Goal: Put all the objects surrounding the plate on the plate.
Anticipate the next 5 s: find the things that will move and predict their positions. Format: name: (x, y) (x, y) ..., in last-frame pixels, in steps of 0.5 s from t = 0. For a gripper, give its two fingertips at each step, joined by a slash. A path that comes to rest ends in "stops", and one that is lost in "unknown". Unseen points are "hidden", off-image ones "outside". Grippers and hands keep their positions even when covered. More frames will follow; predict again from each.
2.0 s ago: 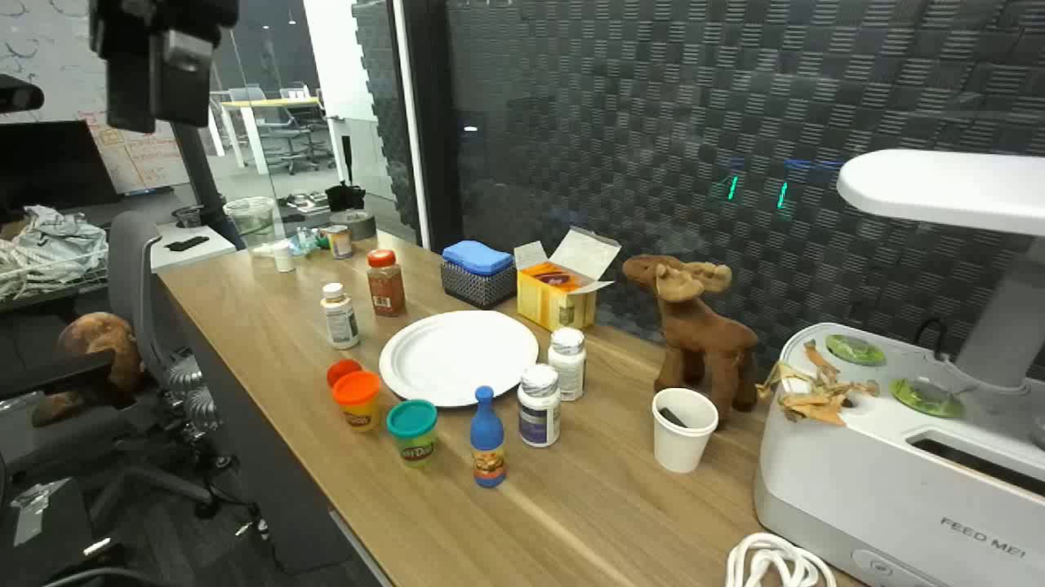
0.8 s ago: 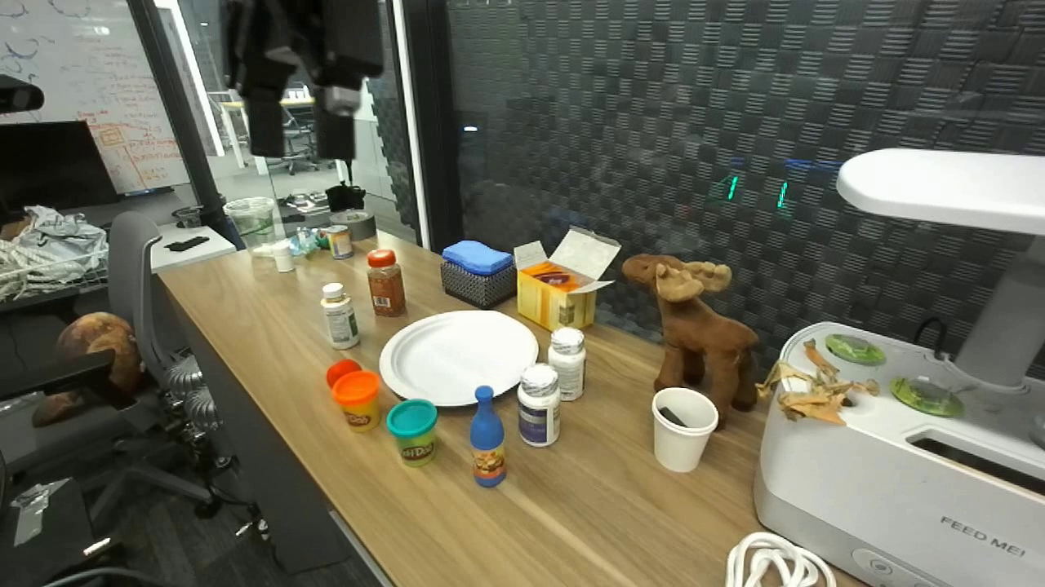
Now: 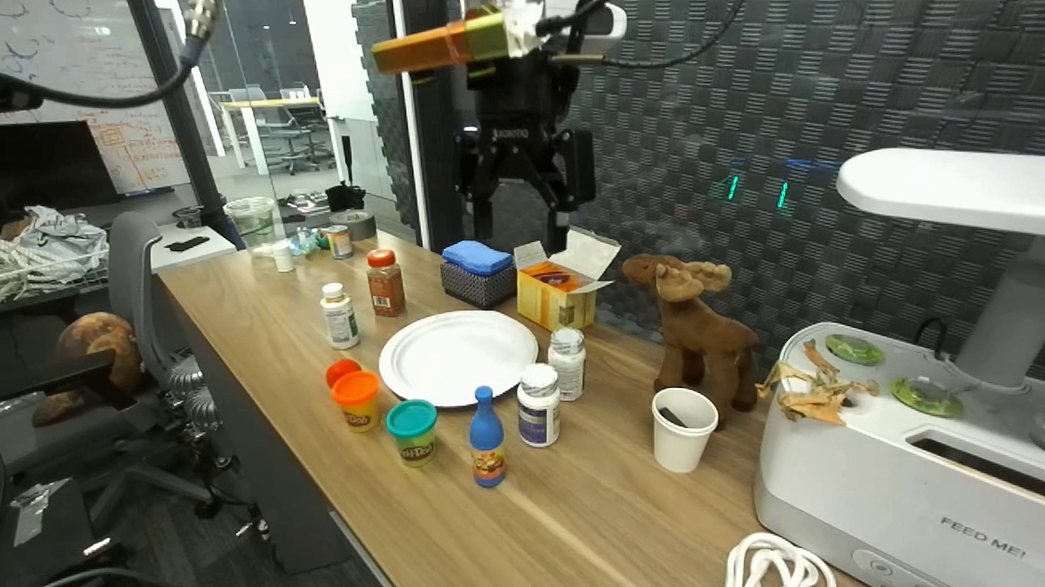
white pill bottle with pale label: (567, 364) (567, 364) (567, 364) (567, 364) (567, 363) (567, 362) (538, 348) (507, 333) (477, 318) (483, 323) (485, 323)
gripper: (557, 253)/(488, 242) (589, 307)/(524, 289) (596, 333)/(536, 312) (597, 349)/(540, 326) (596, 349)/(554, 332) (588, 348)/(561, 337) (551, 296)/(525, 288) (491, 284)/(467, 279) (493, 297)/(470, 294) (502, 299)/(473, 294) (527, 258)/(478, 252)

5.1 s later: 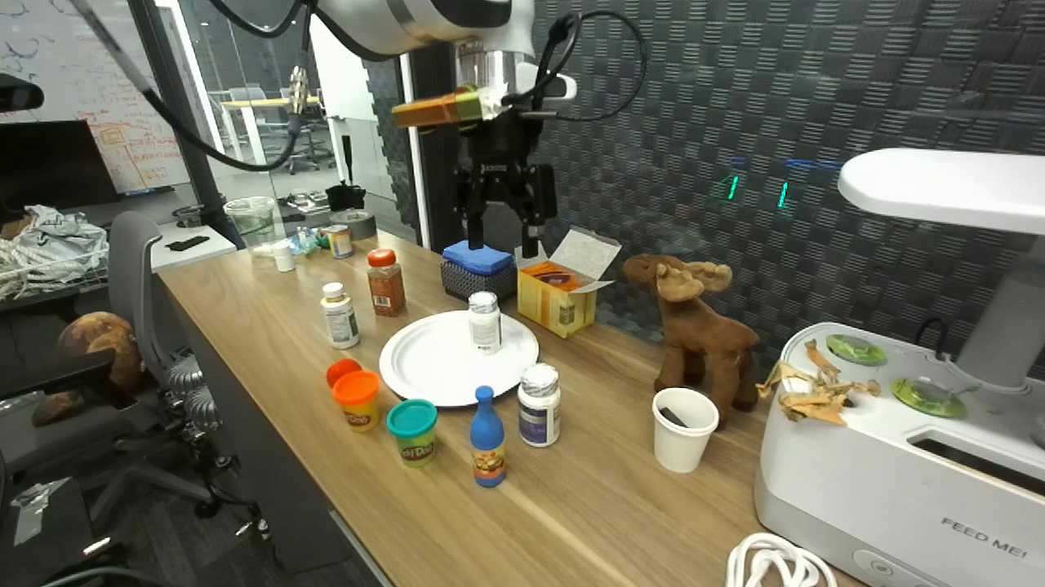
white pill bottle with purple label: (539, 406) (539, 406) (539, 406) (539, 406) (539, 406) (540, 406) (533, 391) (515, 355) (500, 332) (496, 343) (489, 343)
gripper: (531, 258)/(480, 252) (552, 328)/(495, 309) (538, 370)/(487, 339) (547, 384)/(498, 350) (558, 394)/(508, 359) (561, 399)/(531, 377) (561, 395)/(536, 377) (545, 328)/(521, 316) (513, 318)/(490, 309) (514, 329)/(491, 320) (504, 330)/(482, 322)

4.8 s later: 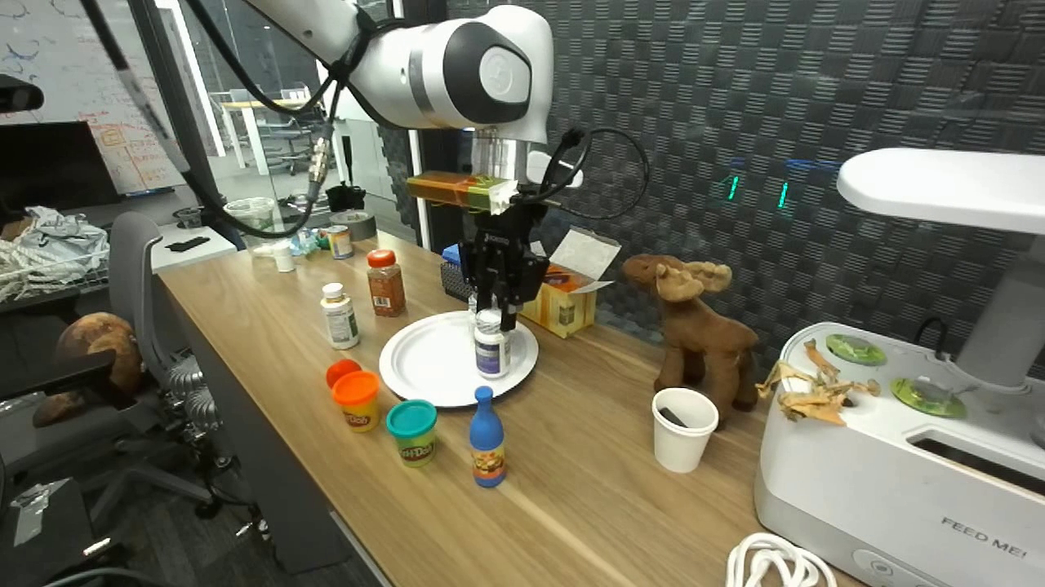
gripper: (508, 331)/(486, 322) (506, 329)/(476, 318) (527, 269)/(479, 256) (527, 214)/(473, 204) (515, 215)/(462, 203) (510, 236)/(468, 215) (456, 249)/(429, 224) (430, 258)/(409, 235) (426, 317)/(418, 282) (420, 388)/(433, 337) (406, 430)/(429, 375)

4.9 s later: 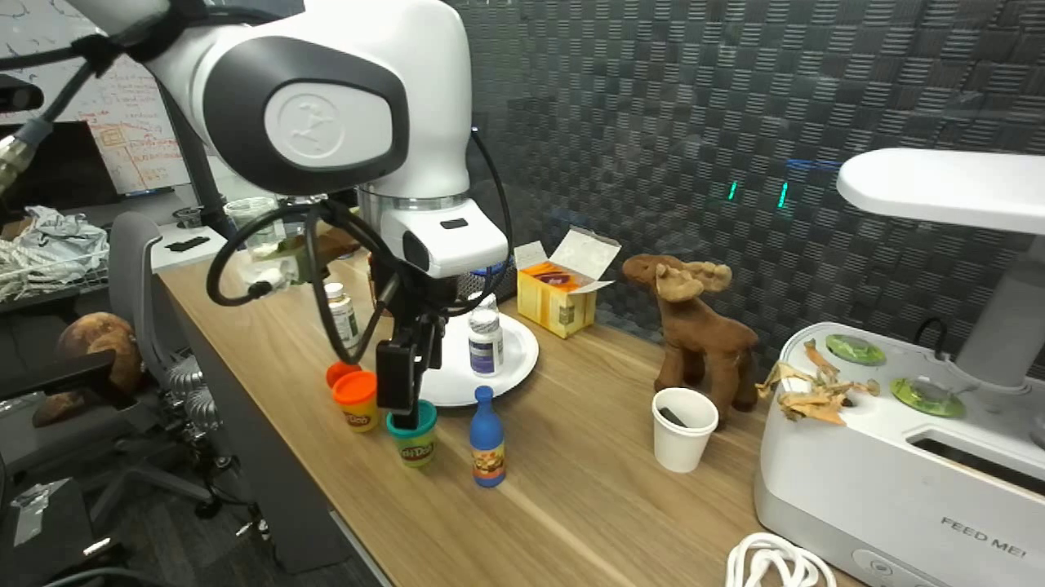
Play-Doh tub with teal lid: (413, 432) (415, 430) (418, 424) (429, 384) (441, 352) (454, 362) stops
gripper: (407, 426)/(430, 371) (401, 456)/(426, 402) (407, 443)/(423, 411) (423, 382)/(435, 353) (439, 366)/(442, 341) (462, 385)/(461, 361) (464, 385)/(461, 351) (456, 361)/(450, 323) (438, 330)/(433, 292) (385, 347)/(390, 302) (356, 391)/(364, 341)

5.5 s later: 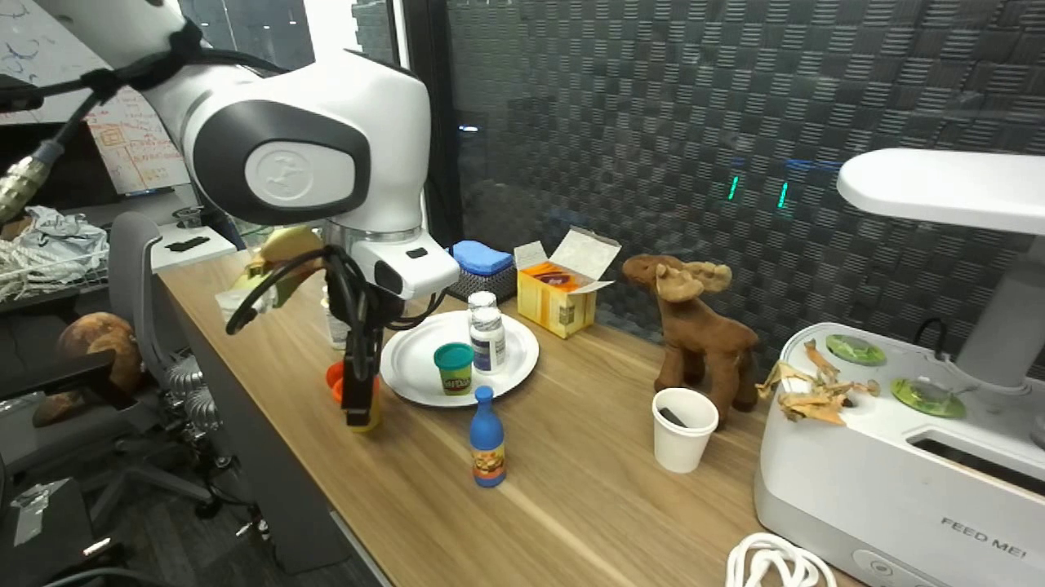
Play-Doh tub with orange lid: (358, 401) (358, 401) (359, 395) (387, 367) (414, 340) (444, 322) (464, 312) stops
gripper: (358, 422)/(366, 371) (359, 407)/(366, 365) (359, 399)/(367, 372) (383, 352)/(389, 328) (415, 330)/(415, 310) (450, 326)/(446, 307) (472, 313)/(467, 295) (476, 315)/(470, 298) (470, 319)/(460, 294) (448, 295)/(433, 266) (437, 261)/(421, 234)

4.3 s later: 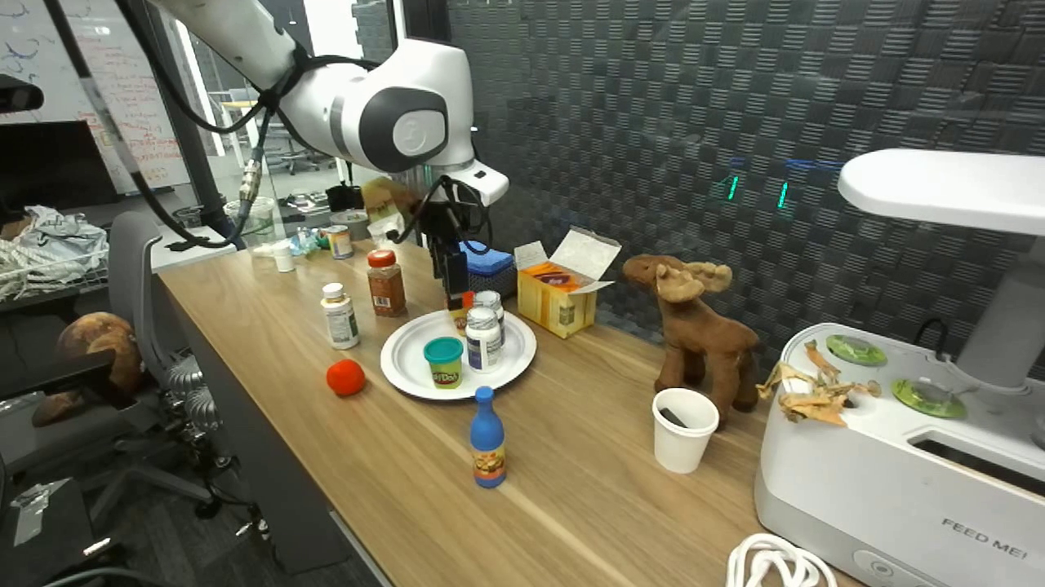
white pill bottle with green label: (340, 316) (340, 316) (340, 316) (340, 316) (340, 316) (340, 316) (340, 316) (340, 316) (370, 304) (407, 290) (430, 306)
gripper: (455, 308)/(441, 279) (442, 268)/(426, 240) (411, 263)/(395, 236) (369, 260)/(351, 236) (357, 285)/(336, 262) (351, 294)/(329, 272) (343, 296)/(327, 280) (339, 295)/(332, 287) (352, 282)/(345, 275) (403, 267)/(397, 259) (425, 287)/(420, 278)

